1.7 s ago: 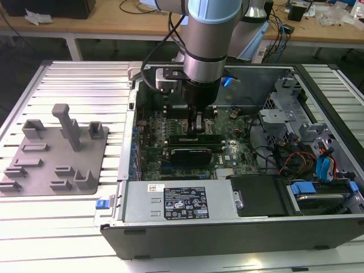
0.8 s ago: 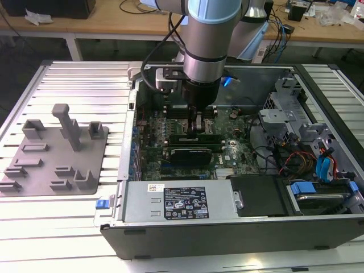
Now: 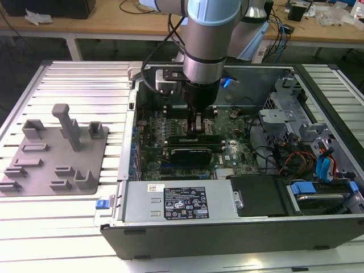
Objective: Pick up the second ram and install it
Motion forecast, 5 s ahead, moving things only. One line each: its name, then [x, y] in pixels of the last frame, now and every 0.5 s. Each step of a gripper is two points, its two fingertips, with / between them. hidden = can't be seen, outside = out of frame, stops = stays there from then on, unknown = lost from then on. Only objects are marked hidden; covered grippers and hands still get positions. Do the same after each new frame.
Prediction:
gripper: [189, 144]/[189, 144] [189, 145]/[189, 145] [189, 145]/[189, 145] [189, 144]/[189, 146] [191, 139]/[191, 141] [196, 139]/[197, 140] [197, 140]/[197, 140] [197, 139]/[197, 139] [197, 139]/[197, 139] [200, 139]/[200, 139] [208, 139]/[208, 139]

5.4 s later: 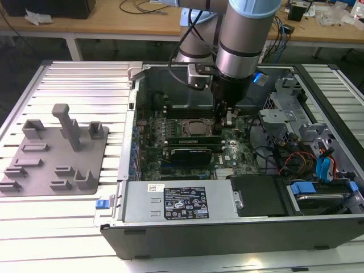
gripper: [214, 139]/[214, 139] [218, 140]/[218, 140] [218, 142]/[218, 142] [217, 143]/[217, 143] [217, 144]/[217, 144] [218, 140]/[218, 140] [216, 140]/[216, 140] [210, 140]/[210, 140] [207, 140]/[207, 140] [204, 140]/[204, 140] [198, 140]/[198, 140]

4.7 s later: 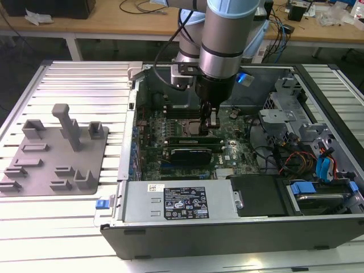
gripper: [202, 140]/[202, 140] [197, 140]/[197, 140] [192, 140]/[192, 140] [189, 140]/[189, 140] [185, 141]/[185, 141] [182, 141]/[182, 141] [182, 141]/[182, 141] [181, 143]/[181, 143] stops

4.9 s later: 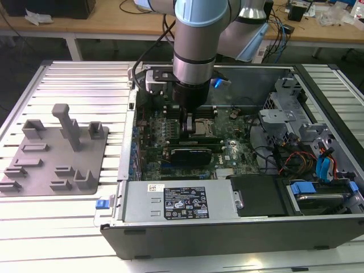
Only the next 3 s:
gripper: [182, 144]/[182, 144] [183, 142]/[183, 142] [184, 141]/[184, 141] [189, 140]/[189, 140] [196, 140]/[196, 140] stops

